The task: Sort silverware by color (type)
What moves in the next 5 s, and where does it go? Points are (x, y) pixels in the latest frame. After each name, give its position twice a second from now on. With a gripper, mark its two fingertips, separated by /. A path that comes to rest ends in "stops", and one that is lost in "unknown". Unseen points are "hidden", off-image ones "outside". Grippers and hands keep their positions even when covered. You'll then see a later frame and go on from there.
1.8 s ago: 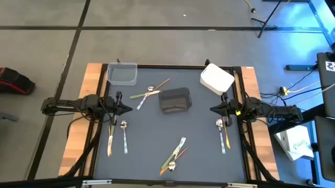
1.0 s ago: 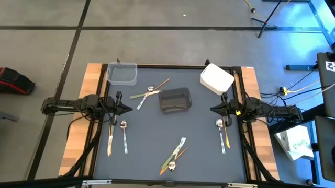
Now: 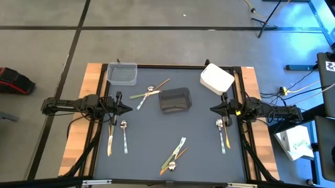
silver spoon: (176, 155) (176, 155) (176, 155) (176, 155) (176, 155) (176, 155) (176, 155) (176, 155) (178, 152) (181, 146) (185, 135)
green-handled knife: (171, 157) (171, 157) (171, 157) (171, 157) (171, 157) (171, 157) (171, 156) (171, 156) (171, 154) (172, 151) (172, 149)
robot's left gripper: (132, 110)/(132, 110) (133, 107)/(133, 107) (132, 106)/(132, 106) (129, 100)/(129, 100) (141, 103)/(141, 103) (153, 115)/(153, 115) (150, 129)/(150, 129) stops
robot's right gripper: (211, 110)/(211, 109) (211, 110)/(211, 109) (214, 105)/(214, 105) (205, 102)/(205, 101) (190, 117)/(190, 117) (185, 135)/(185, 134) (181, 153)/(178, 149) (179, 150)/(177, 146) (179, 148)/(179, 148) (179, 147)/(179, 147) (182, 138)/(182, 138)

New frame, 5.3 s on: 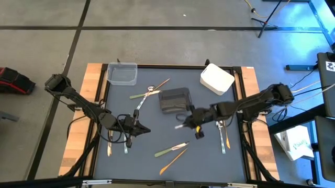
silver spoon: (188, 124) (184, 98) (183, 98) (181, 98) (178, 99) (176, 100) stops
robot's left gripper: (150, 131)/(150, 131) (151, 128)/(151, 128) (151, 128)/(151, 128) (151, 128)/(151, 128) (152, 125)/(152, 125) (154, 119)/(154, 123) (152, 104)/(153, 107) (146, 101)/(148, 103) (143, 98)/(145, 100) (143, 100)/(145, 102) (144, 102)/(145, 103)
robot's right gripper: (183, 125)/(183, 124) (180, 98)/(180, 98) (178, 96)/(178, 95) (180, 97)/(180, 96) (178, 97)/(179, 93) (181, 118)/(180, 112) (187, 145)/(186, 139) (190, 155)/(188, 149) (189, 155)/(187, 148) (187, 152)/(185, 146) (187, 152)/(185, 145)

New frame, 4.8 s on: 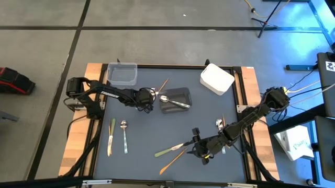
silver spoon: (146, 98) (148, 101) (158, 99) (169, 99) (176, 96) (176, 96) (176, 103) stops
robot's left gripper: (143, 101)/(144, 102) (146, 104)/(147, 104) (151, 104)/(152, 105) (165, 102)/(166, 103) (173, 96)/(174, 98) (172, 96)/(173, 98) (170, 97)/(171, 101) (150, 125)/(150, 129) (130, 138)/(132, 141) (125, 131)/(128, 133) (122, 128)/(126, 131)

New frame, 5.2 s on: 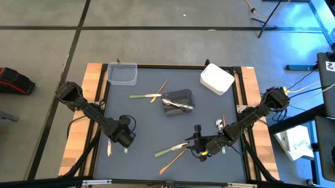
silver spoon: (125, 135) (126, 135) (126, 135) (127, 135) (128, 135) (132, 137) (132, 137) (132, 137) (133, 133) (139, 131) (146, 130)
robot's left gripper: (123, 128)/(126, 130) (126, 128)/(129, 130) (128, 128)/(130, 130) (129, 128)/(130, 129) (136, 129)/(137, 130) (146, 129)/(146, 130) (141, 129)/(141, 131) (133, 130)/(136, 132) (136, 126)/(137, 128) (140, 127)/(140, 127) (151, 128)/(151, 128)

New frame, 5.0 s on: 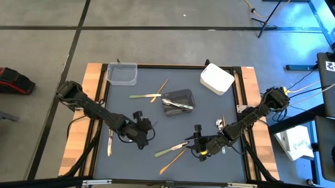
silver spoon: (146, 130) (165, 121) (175, 110) (176, 107) stops
silver spoon: (221, 135) (221, 135) (221, 135) (221, 135) (221, 135) (221, 135) (221, 135) (221, 135) (219, 134) (216, 134) (210, 131)
robot's left gripper: (151, 128)/(151, 128) (169, 121)/(169, 121) (184, 107)/(184, 107) (182, 104)/(182, 104) (181, 104)/(180, 106) (176, 104)/(176, 107) (164, 133)/(164, 136) (160, 139)/(160, 142) stops
robot's right gripper: (186, 146)/(185, 140) (185, 144)/(184, 138) (185, 144)/(184, 138) (185, 145)/(184, 138) (185, 144)/(184, 138) (185, 143)/(185, 137) (212, 134)/(214, 128) (219, 135)/(223, 131) (218, 133)/(221, 130) (214, 131)/(214, 131) (206, 129)/(206, 129)

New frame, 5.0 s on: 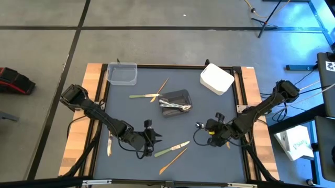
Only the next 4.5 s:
silver spoon: (210, 131) (191, 113) (184, 105) (179, 102) (176, 103) stops
robot's left gripper: (162, 137)/(162, 140) (162, 137)/(162, 140) (162, 137)/(162, 140) (162, 137)/(162, 140) (162, 137)/(162, 141) (165, 134)/(165, 138) (167, 140)/(167, 146) (169, 151)/(168, 157) (166, 146)/(167, 152) (166, 147)/(166, 149)
robot's right gripper: (206, 129)/(206, 129) (184, 113)/(184, 113) (174, 98)/(174, 98) (174, 100)/(174, 100) (174, 102)/(175, 99) (186, 113)/(186, 106) (195, 136)/(194, 129) (197, 139)/(196, 132) stops

